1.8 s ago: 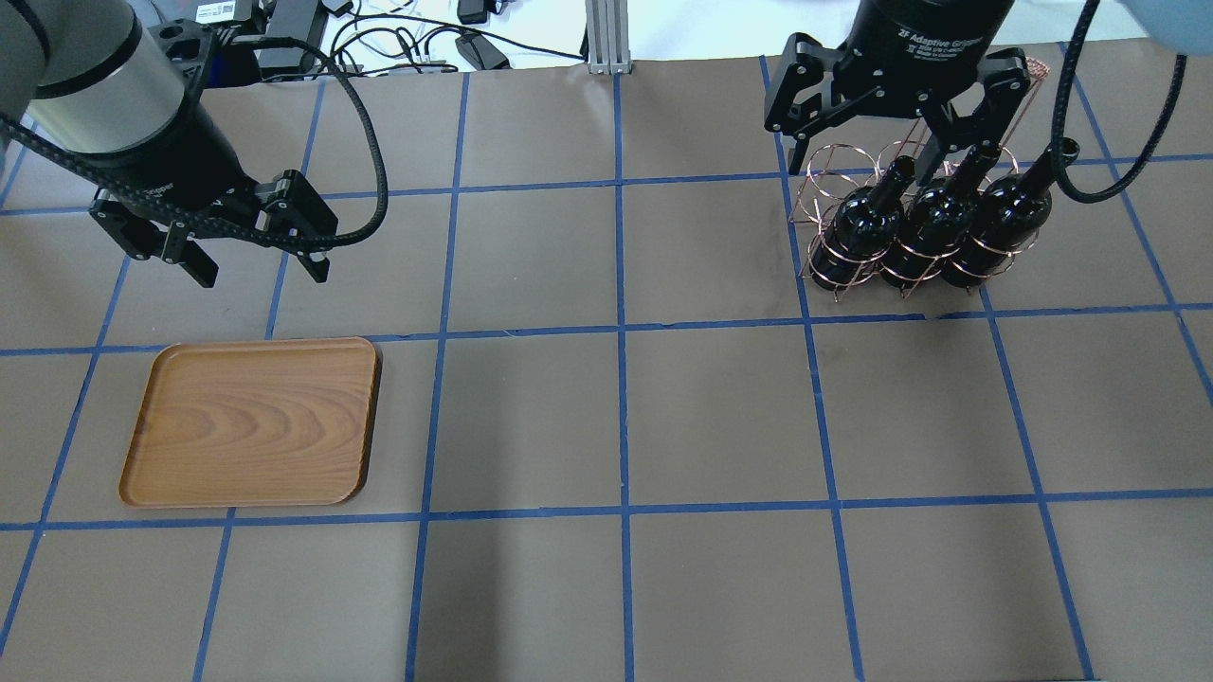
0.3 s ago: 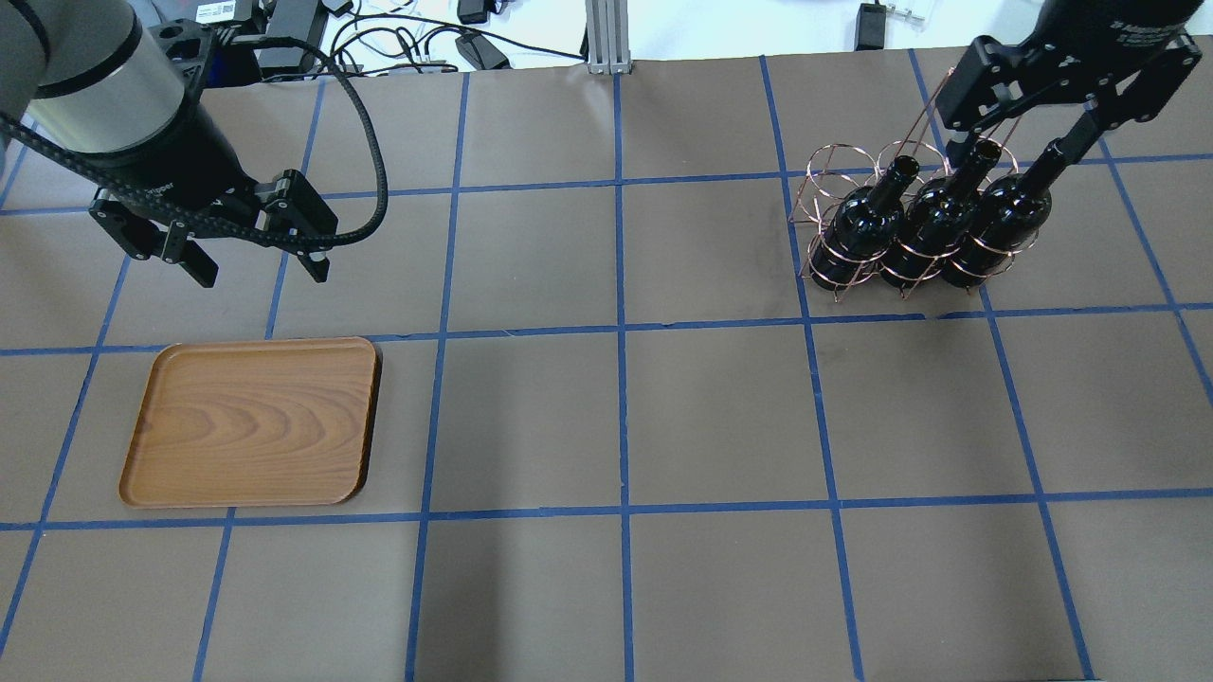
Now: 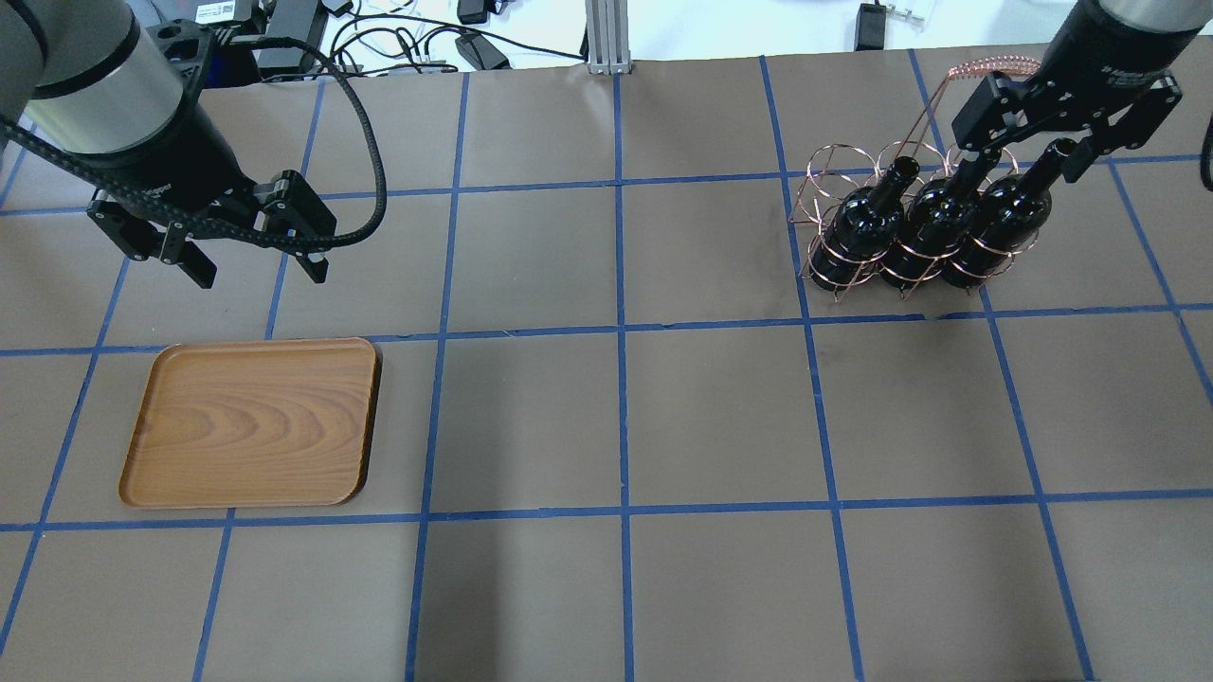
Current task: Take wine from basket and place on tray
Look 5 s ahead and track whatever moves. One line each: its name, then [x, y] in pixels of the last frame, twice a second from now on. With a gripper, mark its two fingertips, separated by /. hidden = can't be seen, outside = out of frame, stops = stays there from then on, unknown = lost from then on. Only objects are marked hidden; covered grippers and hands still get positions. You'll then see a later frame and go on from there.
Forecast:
dark wine bottle: [936, 222] [936, 222] [936, 222] [936, 222] [936, 222] [943, 211] [948, 184] [818, 248] [689, 313] [576, 341] [569, 352]
robot's left gripper: [214, 280]/[318, 274] [214, 280]/[318, 274] [213, 280]/[317, 274] [212, 280]/[316, 275] [211, 281]/[315, 275] [210, 281]/[314, 275] [209, 280]/[313, 274] [209, 279]/[313, 273] [201, 269]/[306, 263] [148, 264]/[255, 258] [141, 270]/[249, 262]
robot's right gripper: [970, 171]/[1066, 172] [954, 184]/[1039, 183] [947, 181]/[1023, 179] [944, 180]/[1011, 179] [950, 183]/[990, 183] [960, 173]/[988, 172] [1012, 112]/[1049, 112] [926, 180]/[971, 183] [644, 273]/[681, 279] [553, 300]/[584, 307] [551, 316]/[580, 323]

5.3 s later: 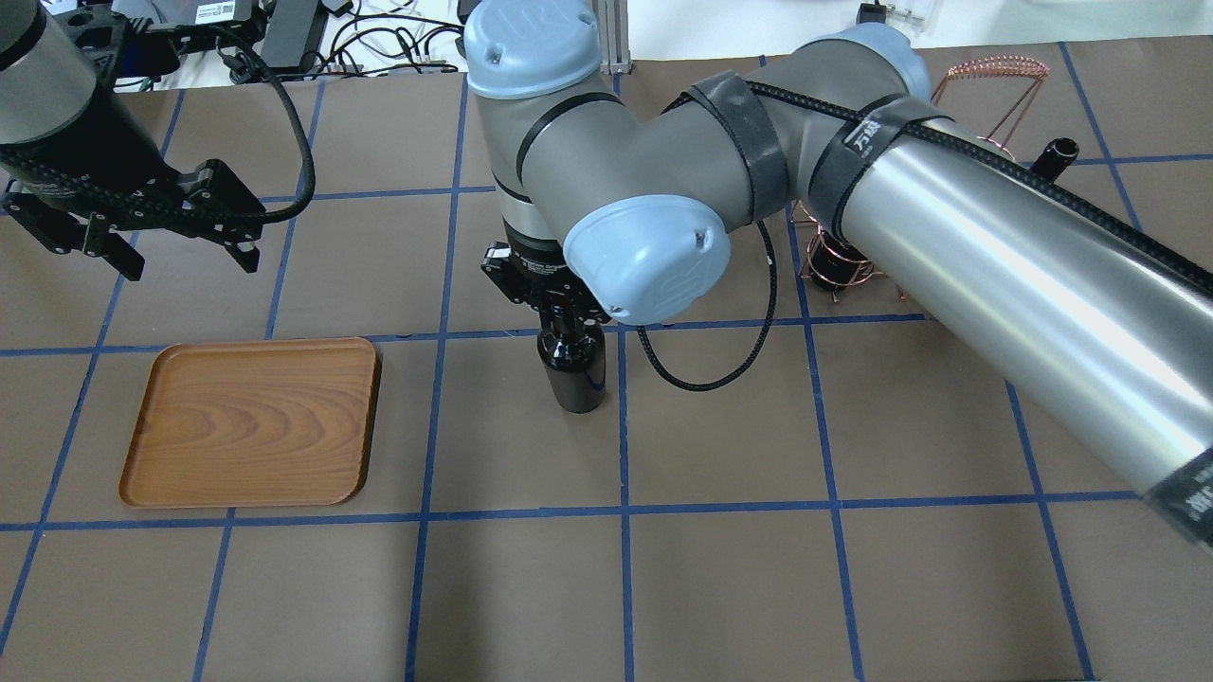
robot's left gripper: [141, 272]/[248, 264] [141, 273]/[248, 265] [148, 273]/[254, 265] [240, 252]/[343, 253] [400, 265]/[498, 278] [495, 278]/[584, 293] [517, 300]/[594, 314] [526, 310]/[592, 322] [537, 321]/[592, 332] [557, 328]/[585, 335] [506, 294]/[535, 302]
robot's right gripper: [552, 320]/[581, 327] [543, 319]/[590, 330] [568, 243]/[659, 255] [790, 166]/[893, 157] [827, 208]/[933, 196] stops

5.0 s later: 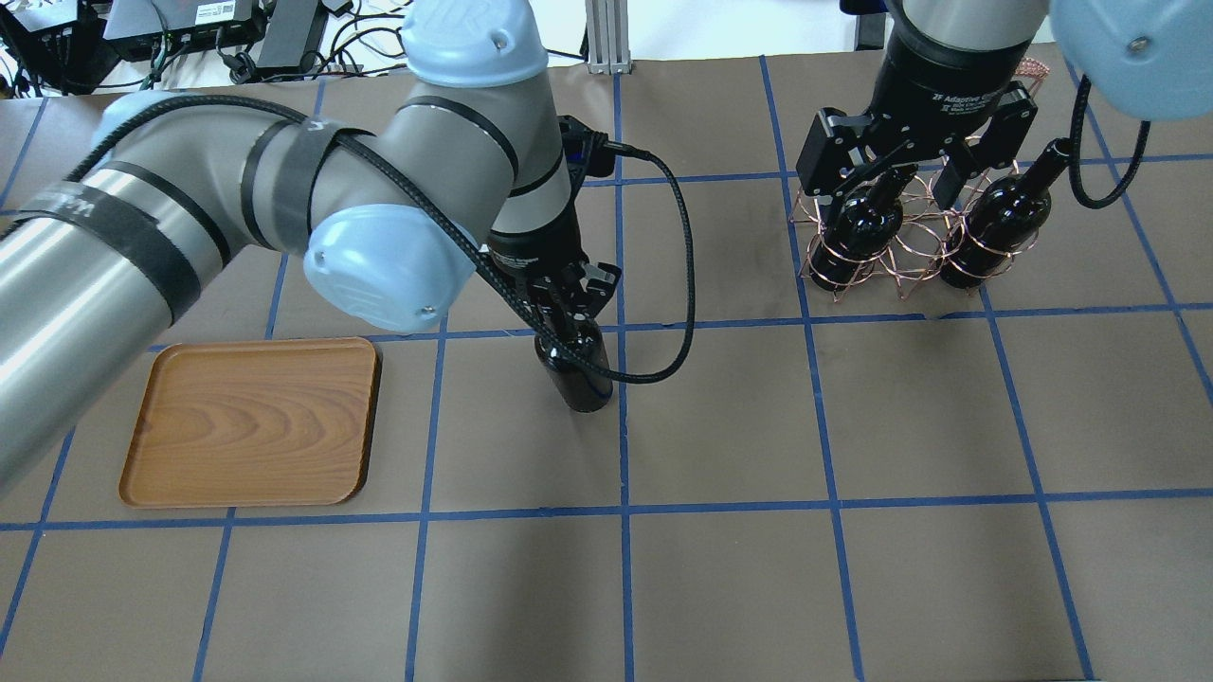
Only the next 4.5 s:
dark wine bottle: [572, 356] [422, 354] [272, 352] [196, 359] [199, 373] [204, 384] [209, 396] stops
robot's left gripper: [501, 292]/[531, 299] [324, 234]/[355, 243] [163, 264]/[192, 271] [116, 317]/[143, 323] [126, 329]/[151, 334] [133, 337]/[158, 342] [109, 327]/[160, 337] [73, 277]/[161, 284] [180, 248]/[278, 246] [262, 252]/[363, 250]

